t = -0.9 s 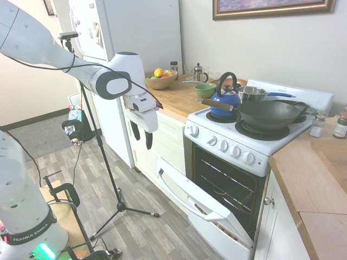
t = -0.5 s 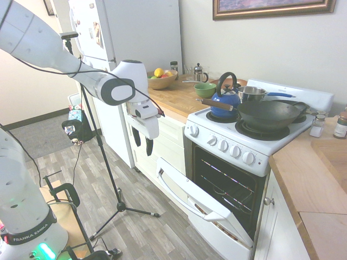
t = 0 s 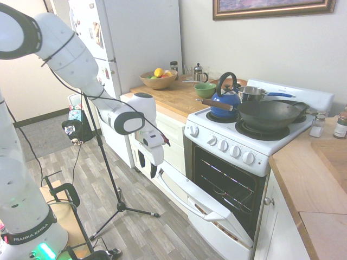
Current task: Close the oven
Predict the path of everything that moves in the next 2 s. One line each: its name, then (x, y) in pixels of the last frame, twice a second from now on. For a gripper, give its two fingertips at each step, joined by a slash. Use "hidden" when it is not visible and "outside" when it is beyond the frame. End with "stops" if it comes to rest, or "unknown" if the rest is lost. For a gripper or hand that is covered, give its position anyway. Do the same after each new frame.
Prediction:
white oven door: (205, 204) (205, 204) (205, 204) (214, 199) (222, 193)
gripper: (153, 175)/(145, 166) (161, 192)/(152, 182) (168, 197)/(159, 188) (180, 192)/(170, 184) (178, 179)/(167, 171)

